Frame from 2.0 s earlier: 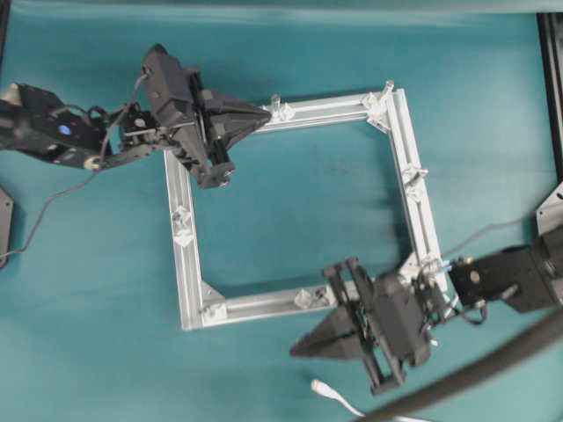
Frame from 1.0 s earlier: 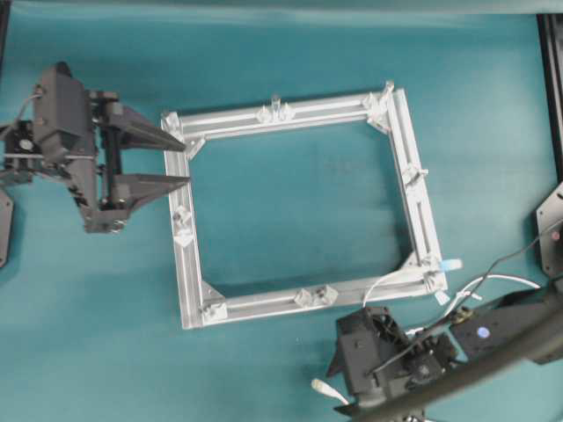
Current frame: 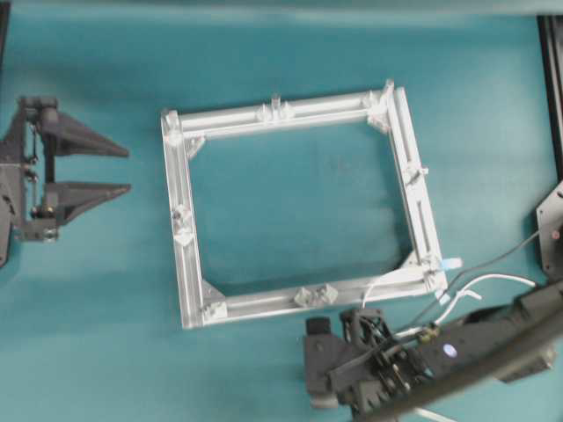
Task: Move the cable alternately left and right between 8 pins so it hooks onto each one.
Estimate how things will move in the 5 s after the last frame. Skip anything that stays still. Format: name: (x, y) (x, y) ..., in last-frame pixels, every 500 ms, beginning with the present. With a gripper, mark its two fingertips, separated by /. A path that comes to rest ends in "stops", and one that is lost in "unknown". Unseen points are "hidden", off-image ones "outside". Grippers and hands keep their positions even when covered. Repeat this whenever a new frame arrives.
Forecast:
white cable: (450, 341) (457, 331) (449, 316) (433, 313) (420, 316) (406, 320) (386, 323) (368, 323) (359, 315) (359, 309) (345, 300)
robot's left gripper: (122, 146)/(123, 200) (106, 164)/(103, 220) (83, 171)/(78, 227) (57, 168)/(52, 226) (60, 171)/(54, 228) (60, 172)/(55, 228) (61, 176)/(55, 232) stops
robot's right gripper: (329, 398)/(328, 384) (363, 323)/(365, 309) (320, 239)/(327, 229) (263, 253)/(269, 241) (253, 332)/(257, 318) (226, 369)/(230, 355) (182, 382)/(187, 368) (149, 349)/(154, 335) (150, 277)/(158, 266) (200, 258)/(209, 249) (205, 201)/(214, 192)

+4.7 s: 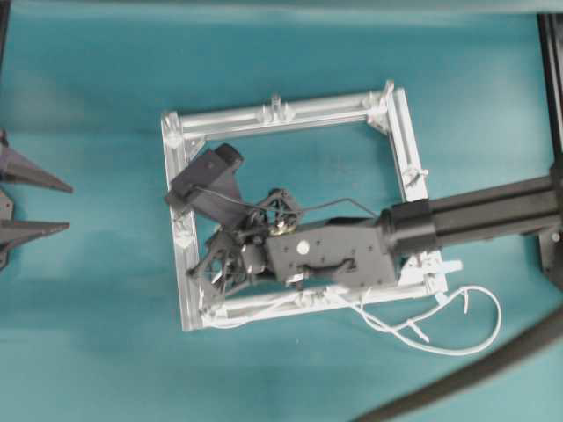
white cable: (361, 308) (335, 295) (323, 288) (306, 284) (293, 278) (290, 275) (290, 276) (287, 271) (284, 267) (281, 262) (278, 254)
robot's right gripper: (219, 244)/(228, 235) (186, 180)/(195, 170) (155, 166)/(162, 155) (135, 141)/(141, 129) (137, 109)/(145, 99) (159, 83)/(169, 75) (172, 99)/(182, 92) (204, 120)/(214, 113) (187, 146)/(195, 137) (202, 160)/(209, 150) (259, 164)/(266, 154)

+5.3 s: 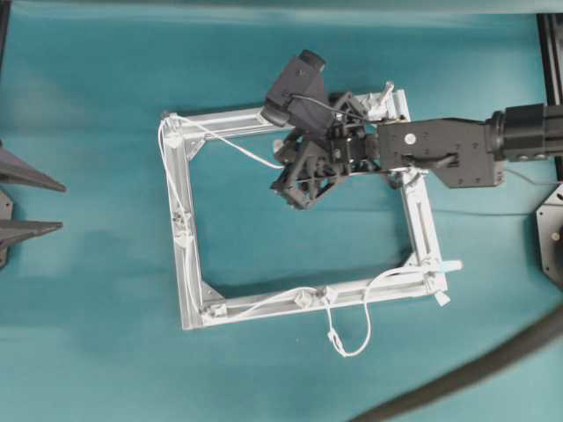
white cable: (276, 248) (269, 227) (267, 215) (267, 213) (268, 209) (269, 207) (272, 208) (274, 209) stops
robot's right gripper: (275, 162)/(282, 152) (333, 134)/(340, 123) (357, 106)/(361, 93) (361, 93)/(364, 80) (367, 70)/(370, 57) (376, 63)/(379, 50) (394, 79)/(398, 66) (407, 100)/(411, 88) (411, 119)/(414, 107) (404, 121)/(409, 110) (399, 137)/(412, 109)

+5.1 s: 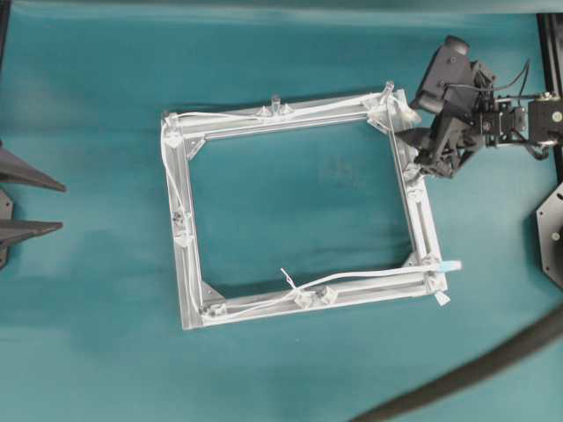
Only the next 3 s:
robot's right gripper: (397, 142)/(412, 108) (408, 123)/(426, 87) (418, 137)/(433, 99) (472, 150)/(486, 111) (472, 201)/(477, 157) (481, 216)/(483, 172) (482, 215)/(484, 172)

